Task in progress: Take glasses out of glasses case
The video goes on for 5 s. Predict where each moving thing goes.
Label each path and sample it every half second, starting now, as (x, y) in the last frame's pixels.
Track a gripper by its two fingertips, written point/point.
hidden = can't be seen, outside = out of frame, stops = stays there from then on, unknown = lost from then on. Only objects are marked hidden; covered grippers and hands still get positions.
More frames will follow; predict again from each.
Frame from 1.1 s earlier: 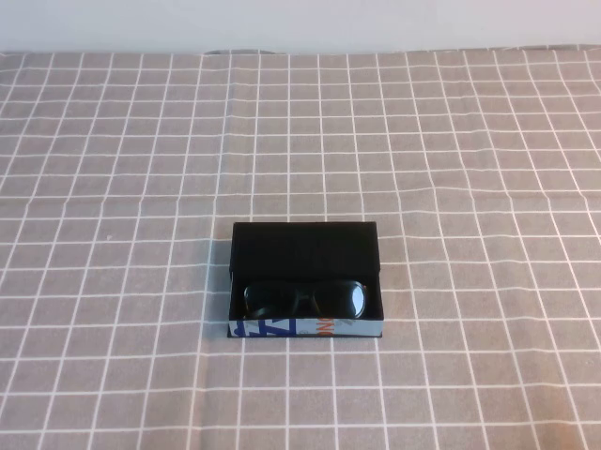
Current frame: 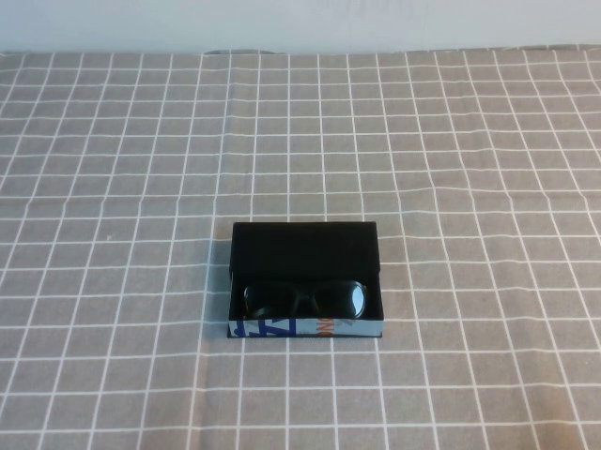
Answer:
black-framed glasses: (304, 299) (304, 299) (304, 299) (304, 300) (305, 303) (306, 308) (307, 311) (307, 310) (307, 310) (308, 308) (351, 309)
robot's right gripper: outside outside outside (516, 270)/(516, 270) (344, 304)/(345, 302) (305, 306)/(305, 277) (312, 309)/(311, 281) (310, 309)/(309, 283) (311, 316)/(311, 292) (310, 314)/(309, 290) (308, 290)/(308, 286)

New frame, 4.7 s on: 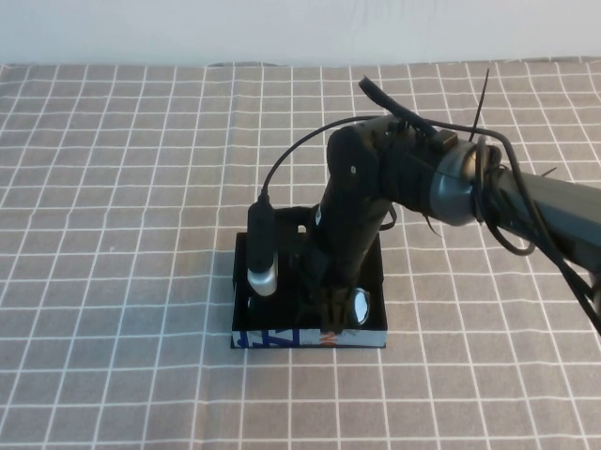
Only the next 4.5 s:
black-framed glasses: (308, 307) (373, 310) (438, 312) (477, 313) stops
black glasses case with printed front: (308, 291) (308, 283) (308, 276) stops
robot's right gripper: (311, 317)/(310, 294) (311, 249)/(313, 246) (460, 271)/(464, 271) (473, 302)/(479, 302) (474, 310)/(508, 309) (544, 306)/(551, 306) outside outside outside outside

